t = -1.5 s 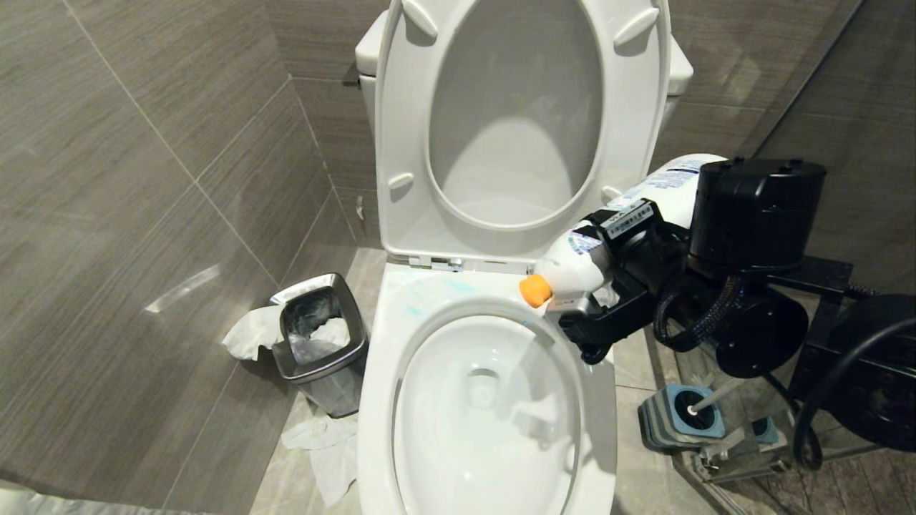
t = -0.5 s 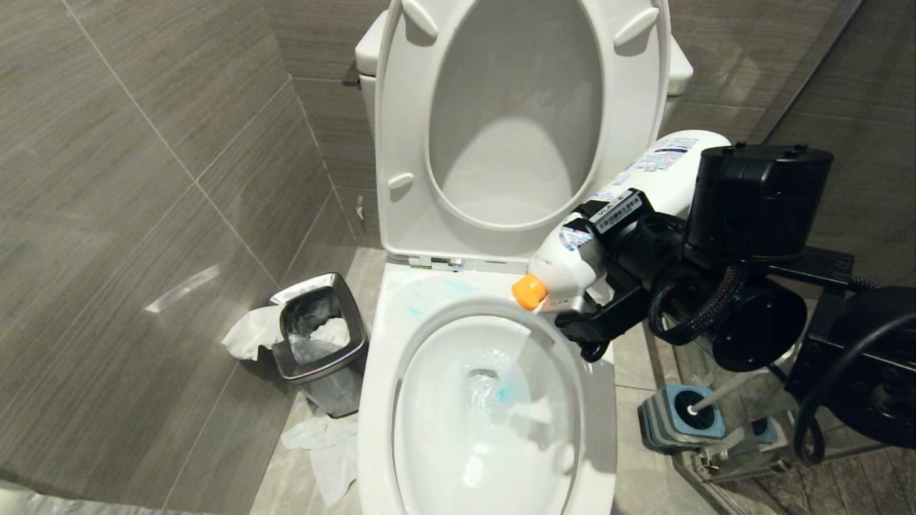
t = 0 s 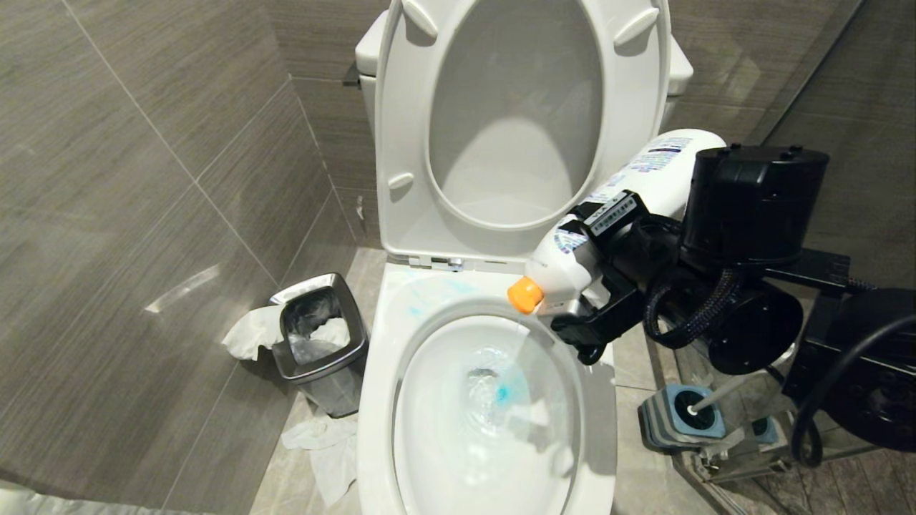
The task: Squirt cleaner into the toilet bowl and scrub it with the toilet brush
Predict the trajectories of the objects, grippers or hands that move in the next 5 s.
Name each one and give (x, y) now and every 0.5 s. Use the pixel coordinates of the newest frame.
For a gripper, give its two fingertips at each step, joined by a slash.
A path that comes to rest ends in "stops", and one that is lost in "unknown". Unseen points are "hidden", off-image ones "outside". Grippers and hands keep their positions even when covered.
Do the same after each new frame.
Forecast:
white cleaner bottle with orange cap: (627, 213) (623, 223) (619, 232) (631, 251) (646, 272) (731, 282) (782, 280) (781, 262) (780, 243) (743, 242) (701, 238)
toilet brush with white handle: (723, 393) (723, 393) (723, 393) (723, 393) (723, 393) (723, 393) (724, 393) (725, 392) (727, 391) (742, 378) (757, 368)
robot's right gripper: (607, 236)/(587, 205) (605, 236)/(585, 205) (607, 240)/(605, 201) (621, 279)/(636, 239) (620, 277)/(649, 248) (689, 290)/(726, 275) (774, 252)/(819, 244) (783, 240)/(827, 234) (764, 234)/(806, 229) (726, 231)/(762, 228) (681, 227)/(712, 225)

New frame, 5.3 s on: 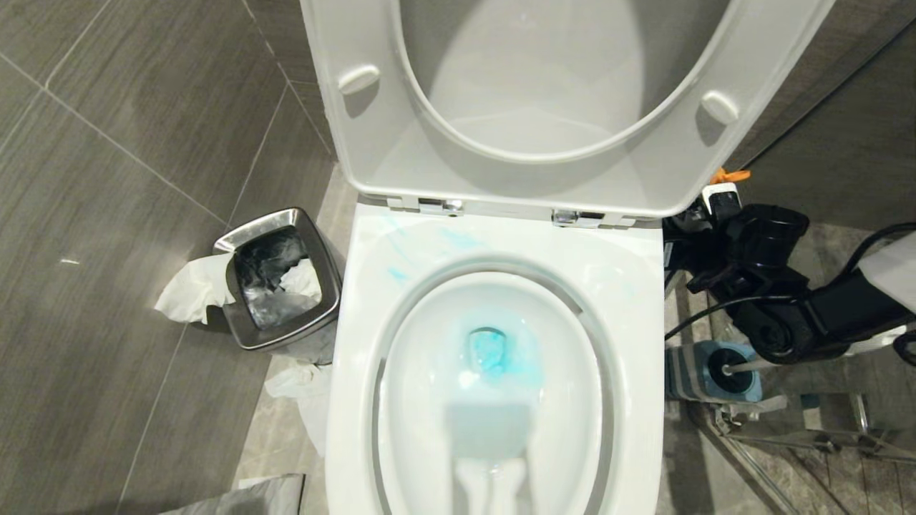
toilet brush with white handle: (770, 362) (781, 359) (792, 355) (803, 352) (811, 350) (819, 348) stops
robot's right gripper: (663, 226)/(692, 224) (652, 209)/(681, 208) (643, 200)/(672, 199) (643, 195)/(671, 194) (644, 201)/(672, 201) (649, 190)/(678, 190) (645, 197)/(674, 197) (643, 203)/(671, 203) (635, 205)/(663, 205) (638, 212)/(666, 213) (640, 211)/(668, 212)

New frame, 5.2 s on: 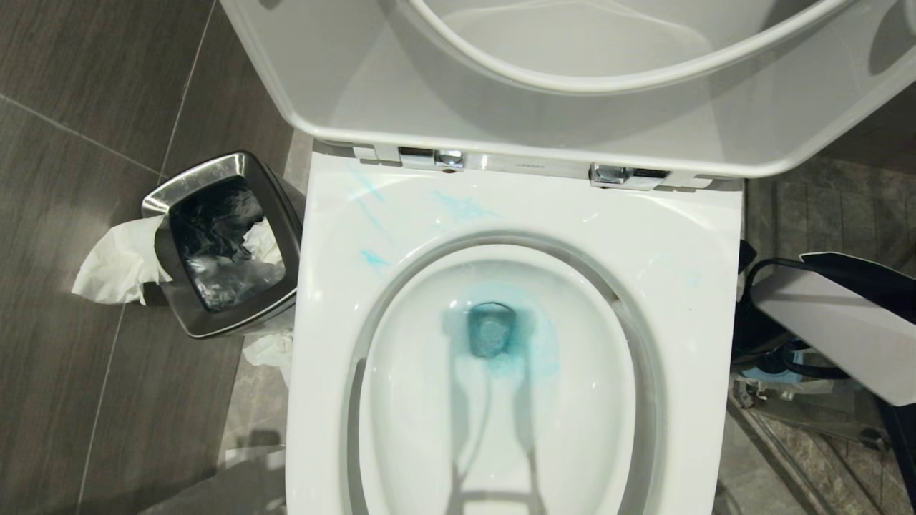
robot's right gripper: (640, 211)/(668, 212) (633, 213)/(660, 213) (624, 212)/(668, 212) (620, 223)/(674, 222) (641, 238)/(707, 238) (724, 237)/(768, 238) (794, 253)/(796, 253) (863, 231)/(865, 231) outside outside outside

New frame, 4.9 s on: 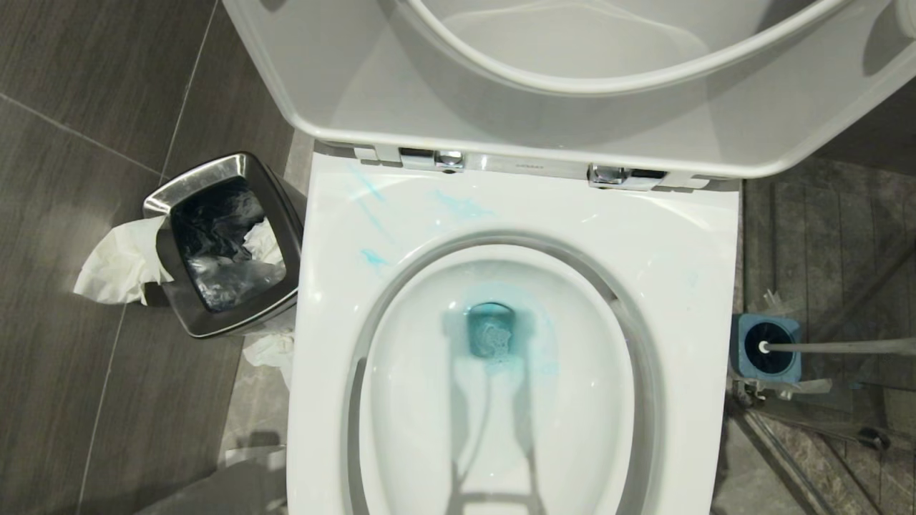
toilet brush with white handle: (819, 348) (819, 348) (819, 348) (819, 348) (819, 348) (819, 346) (819, 345) (819, 341) (820, 335) (822, 333) (830, 332)
robot's right gripper: outside outside (899, 492)/(901, 492) (858, 451)/(904, 450) (853, 416)/outside (837, 377)/outside (827, 353)/outside (826, 324)/outside (824, 301)/(915, 300) (852, 296)/(896, 295) (881, 294)/(899, 293)

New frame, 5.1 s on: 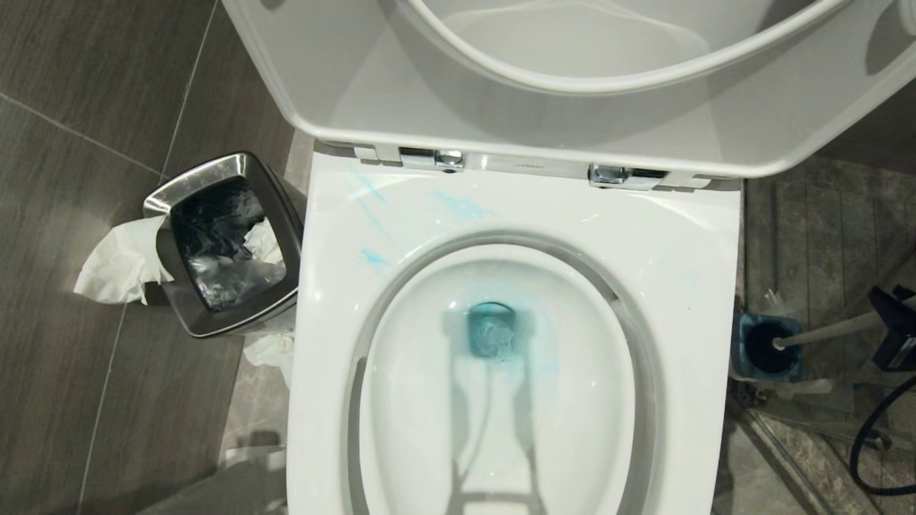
toilet brush with white handle: (832, 332) (849, 335) (867, 339) (882, 345) (893, 329) (903, 308) (900, 287) (894, 270) (888, 272) (881, 281) (887, 287)
robot's right gripper: (882, 296)/(900, 296) (914, 298)/outside outside outside outside outside outside stops

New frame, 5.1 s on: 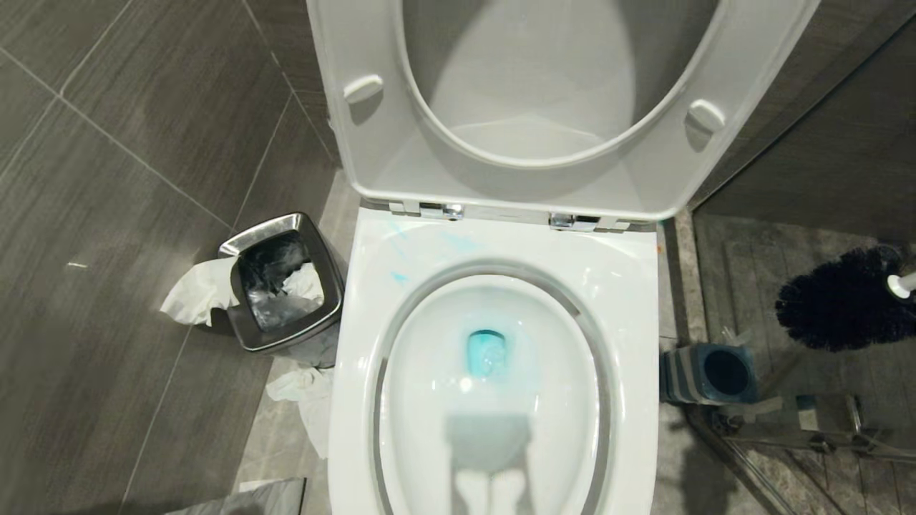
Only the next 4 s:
white cleaner bottle with orange cap: (627, 272) (611, 293) (598, 313) (589, 332) (587, 337) (587, 338) hidden hidden hidden
toilet brush with white handle: (887, 288) (889, 293) (890, 301) (894, 325) (886, 337) (808, 281) (710, 280) (609, 295) (522, 308)
robot's right gripper: outside outside outside outside outside (897, 124)/(914, 124) (716, 156)/(733, 154) (577, 228)/(592, 226) (517, 259)/(529, 258)

